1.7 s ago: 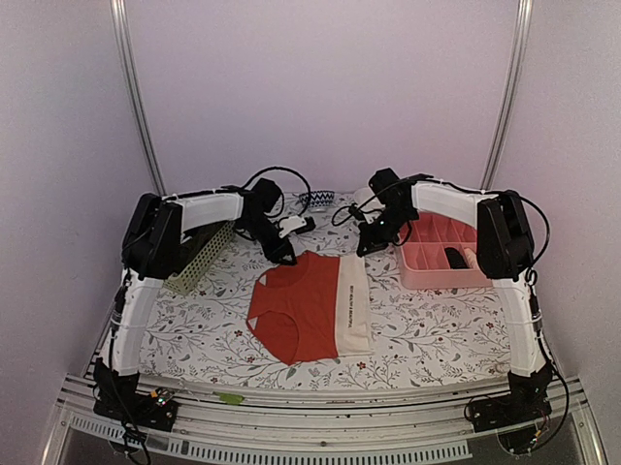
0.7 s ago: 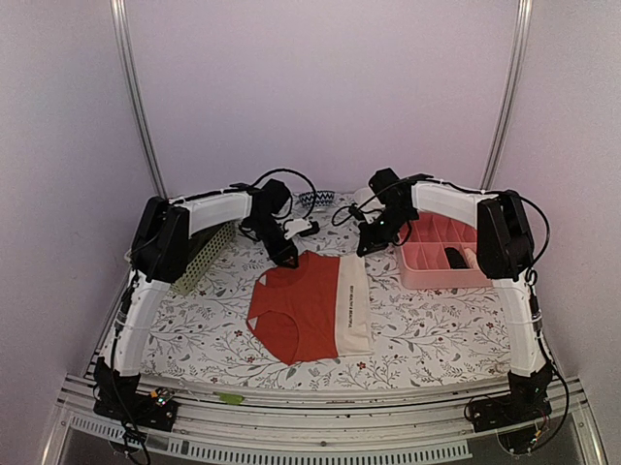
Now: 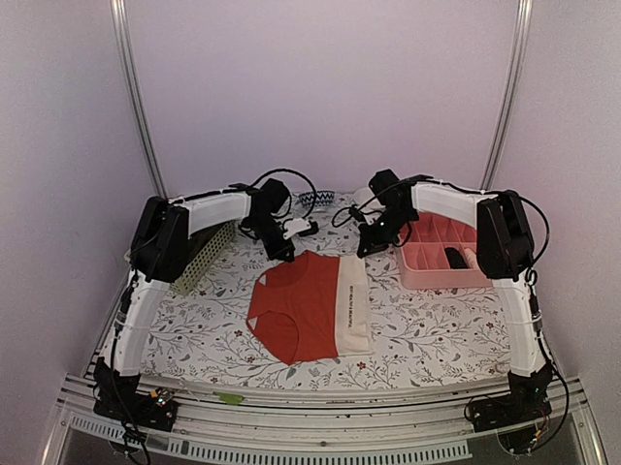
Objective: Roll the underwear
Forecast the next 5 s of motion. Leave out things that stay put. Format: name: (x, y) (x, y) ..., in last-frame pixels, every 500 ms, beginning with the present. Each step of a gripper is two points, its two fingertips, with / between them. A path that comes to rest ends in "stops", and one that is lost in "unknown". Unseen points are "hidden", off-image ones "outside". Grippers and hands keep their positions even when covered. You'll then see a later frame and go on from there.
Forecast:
red underwear with white waistband: (312, 307) (312, 307) (312, 307) (312, 307) (312, 307) (312, 308) (311, 306) (311, 314) (310, 320) (310, 324) (310, 328)
robot's left gripper: (290, 263)/(290, 263) (284, 259)/(288, 266) (288, 260)/(294, 269) (288, 263)/(292, 272) (290, 267)/(290, 268) (286, 268)/(286, 268) (283, 260)/(283, 260) (277, 276)/(277, 276) (272, 292)/(272, 292) (270, 305)/(270, 306) (268, 318)/(268, 319)
robot's right gripper: (361, 254)/(361, 254) (362, 259)/(362, 259) (362, 259)/(362, 259) (362, 259)/(362, 259) (362, 259)/(362, 259) (363, 260)/(363, 260) (361, 251)/(361, 251) (365, 265)/(365, 265) (365, 287)/(365, 287) (367, 299)/(367, 299) (369, 315)/(369, 315)

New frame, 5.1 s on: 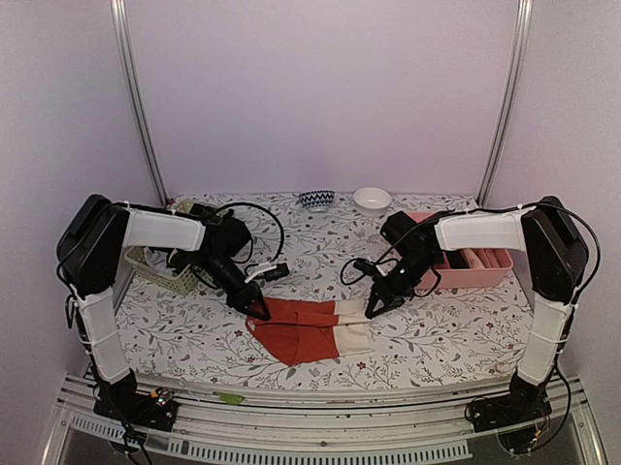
red underwear with white waistband: (310, 328) (310, 329) (310, 329) (310, 329) (310, 329) (310, 329) (310, 329) (311, 329) (311, 329) (311, 315) (311, 315)
robot's left gripper: (268, 318)/(268, 318) (266, 321)/(267, 324) (274, 304)/(274, 313) (297, 318)/(297, 327) (295, 340)/(292, 346) (283, 325)/(278, 336) (251, 274)/(253, 283) (251, 294)/(253, 300) (249, 302)/(249, 303) (243, 281)/(245, 286) (262, 280)/(261, 290)
robot's right gripper: (369, 315)/(369, 315) (367, 320)/(368, 320) (363, 320)/(368, 319) (365, 330)/(370, 331) (365, 340)/(370, 341) (365, 322)/(371, 323) (352, 280)/(357, 280) (354, 298)/(360, 297) (360, 304)/(360, 304) (361, 297)/(371, 294) (370, 297)/(379, 297)

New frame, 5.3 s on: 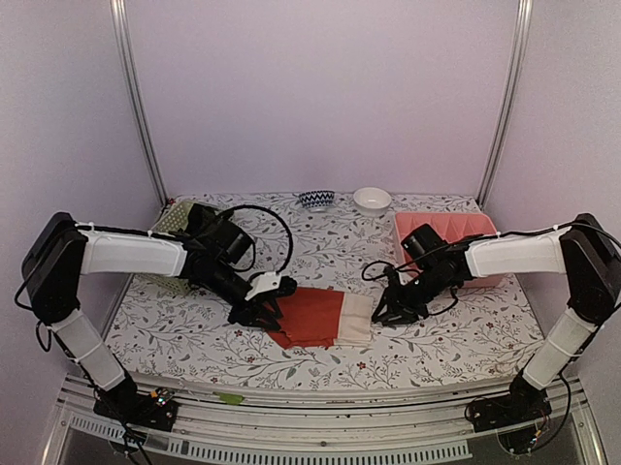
robot's left gripper: (282, 318)/(279, 329) (285, 328)/(281, 339) (286, 328)/(282, 339) (293, 325)/(288, 339) (291, 327)/(287, 339) (288, 329)/(287, 330) (283, 328)/(283, 329) (281, 334)/(277, 343) (270, 319)/(266, 333) (260, 270)/(262, 281) (250, 288)/(252, 297)
robot's right gripper: (373, 319)/(382, 323) (366, 333)/(375, 338) (367, 339)/(367, 340) (367, 339)/(367, 339) (365, 335)/(365, 335) (365, 336)/(365, 336) (367, 334)/(367, 334) (362, 342)/(362, 342) (365, 345)/(370, 347) (342, 296)/(356, 303) (340, 317)/(353, 320)

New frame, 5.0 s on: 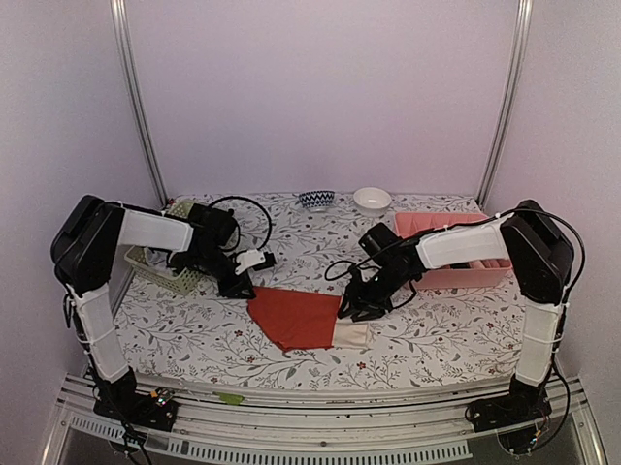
red underwear with white waistband: (309, 319) (300, 324) (297, 322) (289, 318) stops
robot's left gripper: (250, 288)/(252, 297) (236, 292)/(239, 304) (252, 291)/(254, 300) (243, 301)/(244, 310) (237, 232)/(242, 265) (243, 256)/(247, 294) (244, 279)/(248, 316) (243, 285)/(246, 323) (255, 330)/(252, 348) (256, 331)/(254, 348) (256, 338)/(253, 353)
robot's right gripper: (340, 317)/(353, 320) (331, 315)/(344, 317) (331, 305)/(340, 307) (338, 305)/(348, 306) (335, 250)/(360, 236) (316, 270)/(336, 252) (316, 325)/(331, 304) (334, 333)/(347, 313) (338, 341)/(342, 328) (335, 353)/(337, 340) (336, 346)/(336, 345)

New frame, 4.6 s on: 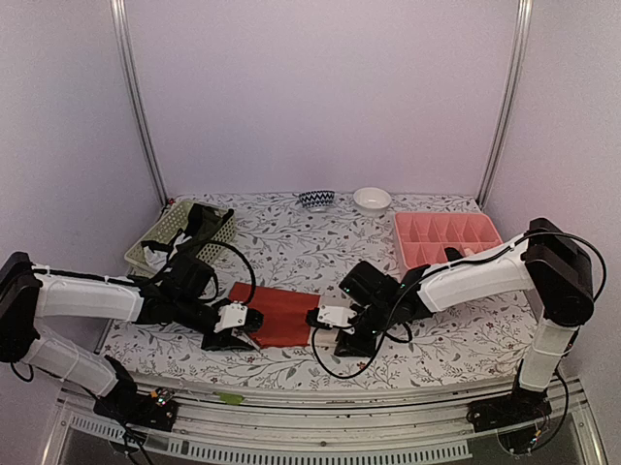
robot's left gripper: (256, 332)/(253, 349) (257, 339)/(254, 354) (263, 341)/(260, 354) (266, 347)/(266, 348) (264, 342)/(264, 342) (269, 317)/(268, 317) (269, 318)/(269, 318) (268, 344)/(263, 354) (269, 351)/(266, 359) (272, 349)/(272, 349) (266, 339)/(266, 340)
robot's right gripper: (336, 354)/(338, 342) (336, 346)/(336, 345) (337, 345)/(337, 345) (337, 345)/(338, 344) (336, 346)/(337, 346) (340, 330)/(340, 330) (340, 324)/(340, 324) (340, 327)/(340, 327) (340, 330)/(340, 330) stops

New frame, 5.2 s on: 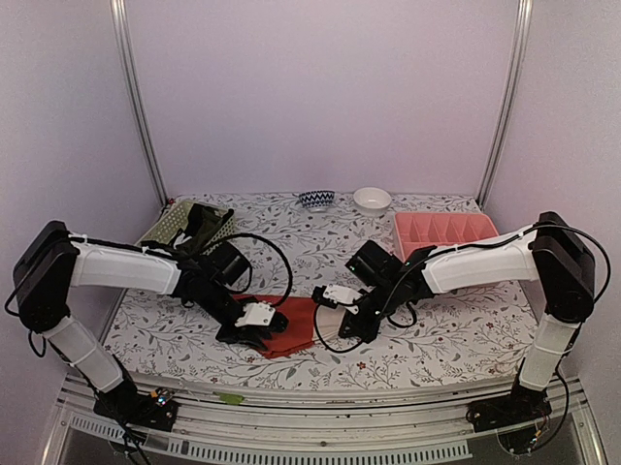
robot's left gripper: (270, 339)/(266, 349) (272, 349)/(267, 363) (278, 350)/(278, 350) (261, 352)/(261, 353) (263, 336)/(258, 349) (270, 346)/(265, 362) (274, 353)/(274, 356) (262, 355)/(262, 356) (262, 336)/(261, 338) (269, 328)/(268, 355) (289, 315)/(299, 356)

